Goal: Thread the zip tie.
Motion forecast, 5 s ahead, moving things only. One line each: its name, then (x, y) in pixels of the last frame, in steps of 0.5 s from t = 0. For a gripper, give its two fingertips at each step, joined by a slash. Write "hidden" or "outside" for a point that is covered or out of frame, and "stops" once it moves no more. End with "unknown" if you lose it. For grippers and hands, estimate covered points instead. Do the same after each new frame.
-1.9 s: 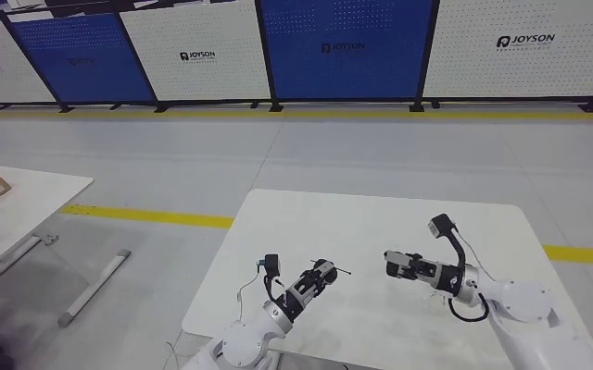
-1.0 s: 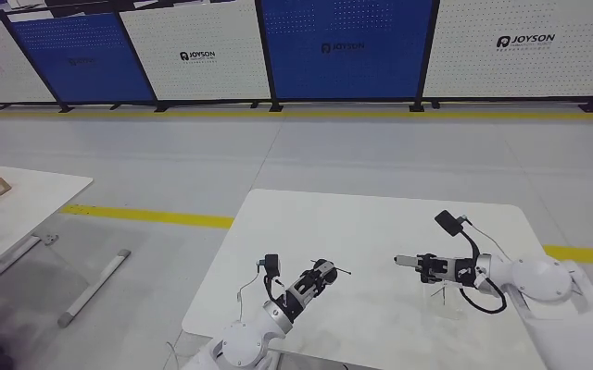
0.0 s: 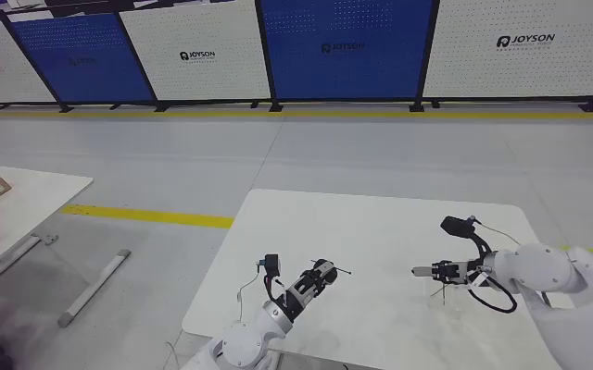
black zip tie: (444, 290) (444, 290) (444, 290) (444, 290) (444, 290) (443, 289) (443, 283) (452, 273) (449, 267) (446, 265) (438, 266)
robot's right gripper: (412, 273)/(453, 279) (417, 272)/(463, 284) (419, 270)/(466, 286) (431, 279)/(457, 288) (432, 280)/(453, 288) (435, 280)/(449, 285) (441, 279)/(441, 279) (451, 271)/(451, 271) (450, 269)/(450, 269) (443, 263)/(443, 263) (438, 259)/(438, 260)

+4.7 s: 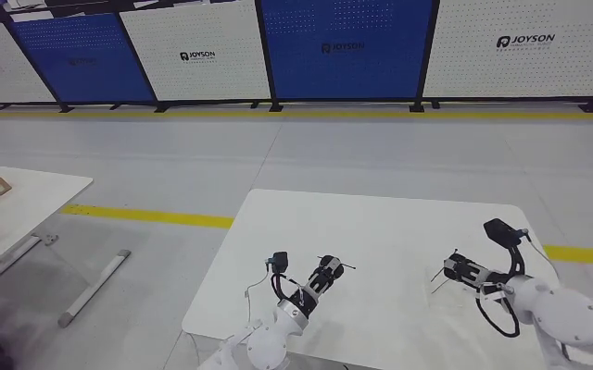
black zip tie: (445, 265) (434, 267) (421, 267) (397, 262) (389, 264) (382, 270) (385, 263) (385, 261) (383, 262) stops
robot's right gripper: (443, 263)/(443, 263) (427, 266)/(427, 266) (424, 265)/(424, 265) (398, 259)/(398, 259) (390, 258)/(390, 258) (380, 268)/(380, 268) (387, 258)/(387, 258) (383, 258)/(384, 258) stops

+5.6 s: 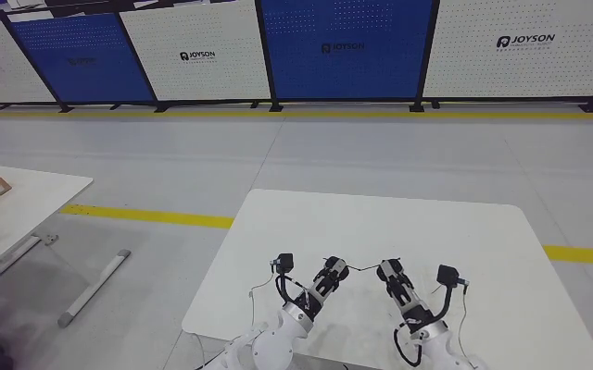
robot's left gripper: (345, 259)/(345, 259) (345, 259)/(345, 259) (347, 259)/(347, 259) (345, 256)/(345, 256) (345, 258)/(346, 257) (348, 265)/(354, 261) (354, 264)/(354, 264) (357, 266)/(357, 266) (357, 268)/(357, 267) (353, 266)/(356, 265) (353, 264)/(353, 264)

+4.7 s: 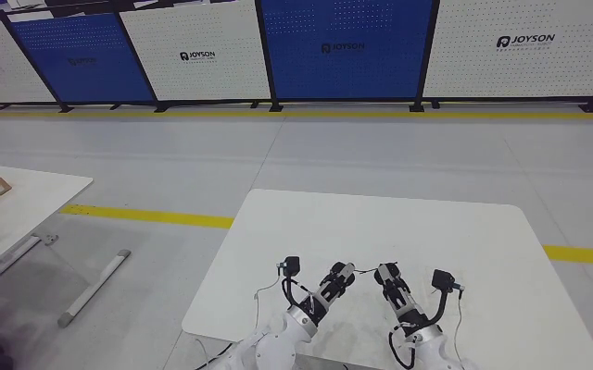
black zip tie: (376, 269) (376, 269) (376, 269) (374, 269) (371, 264) (367, 258) (368, 256) (372, 256) (375, 257) (377, 263) (378, 269)
robot's left gripper: (350, 265)/(354, 263) (354, 264)/(354, 264) (352, 267)/(357, 264) (356, 268)/(357, 268) (350, 260)/(350, 260) (348, 259)/(348, 259) (342, 249)/(342, 249) (349, 253)/(349, 253) (352, 256)/(352, 256) (356, 261)/(356, 261) (360, 266)/(360, 265)
robot's right gripper: (378, 265)/(378, 265) (378, 265)/(378, 265) (378, 265)/(378, 265) (375, 266)/(375, 266) (378, 265)/(388, 270) (386, 269)/(401, 277) (369, 277)/(402, 277) (358, 283)/(397, 277) (357, 280)/(391, 275) (359, 276)/(378, 272) (360, 274)/(375, 271)

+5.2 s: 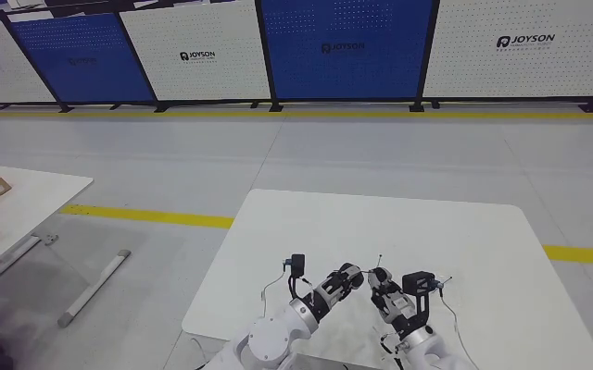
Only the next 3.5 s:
black zip tie: (352, 271) (353, 269) (353, 268) (353, 267) (352, 267) (344, 263) (333, 258) (322, 253)
black zip tie: (378, 271) (375, 270) (372, 269) (370, 271) (368, 276) (359, 272) (348, 265) (336, 259)
robot's left gripper: (360, 265)/(360, 265) (360, 264)/(360, 263) (358, 261)/(359, 261) (358, 260)/(358, 260) (358, 260)/(358, 259) (360, 262)/(360, 262) (345, 251)/(345, 251) (324, 246)/(324, 246)
robot's right gripper: (365, 272)/(370, 271) (367, 272)/(367, 272) (365, 273)/(365, 273) (365, 274)/(365, 274) (365, 274)/(366, 274) (365, 274)/(366, 274) (371, 270)/(391, 267) (418, 278)/(448, 275)

